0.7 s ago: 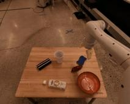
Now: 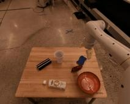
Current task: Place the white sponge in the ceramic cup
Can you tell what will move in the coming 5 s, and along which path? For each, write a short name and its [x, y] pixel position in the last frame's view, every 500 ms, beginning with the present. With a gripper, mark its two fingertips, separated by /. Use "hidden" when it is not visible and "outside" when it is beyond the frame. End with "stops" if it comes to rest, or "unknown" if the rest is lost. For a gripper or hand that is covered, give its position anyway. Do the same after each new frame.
blue and white sponge: [81, 60] [81, 60] [81, 60] [81, 60] [81, 60] [81, 60] [81, 60] [81, 59] [79, 57] [76, 55] [74, 55]
robot's right gripper: [86, 59]/[79, 49] [86, 59]/[79, 49] [86, 59]/[79, 49] [86, 59]/[78, 49] [84, 63]/[76, 53] [83, 65]/[74, 58] [81, 64]/[72, 58] [79, 62]/[76, 59] [76, 58]/[76, 58] [71, 57]/[71, 56] [71, 57]/[71, 56]

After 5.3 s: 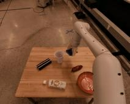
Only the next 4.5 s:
blue and white sponge: [71, 52] [70, 48] [67, 50] [63, 51] [62, 52] [61, 52] [58, 52] [57, 52] stops
robot's right gripper: [68, 52]/[67, 51] [67, 50]/[67, 49] [62, 52]/[62, 51] [59, 53]/[59, 52] [59, 52]/[59, 52] [58, 53]/[57, 52] [55, 53]/[55, 52] [52, 53]/[52, 51] [54, 56]/[52, 48] [55, 58]/[53, 47]

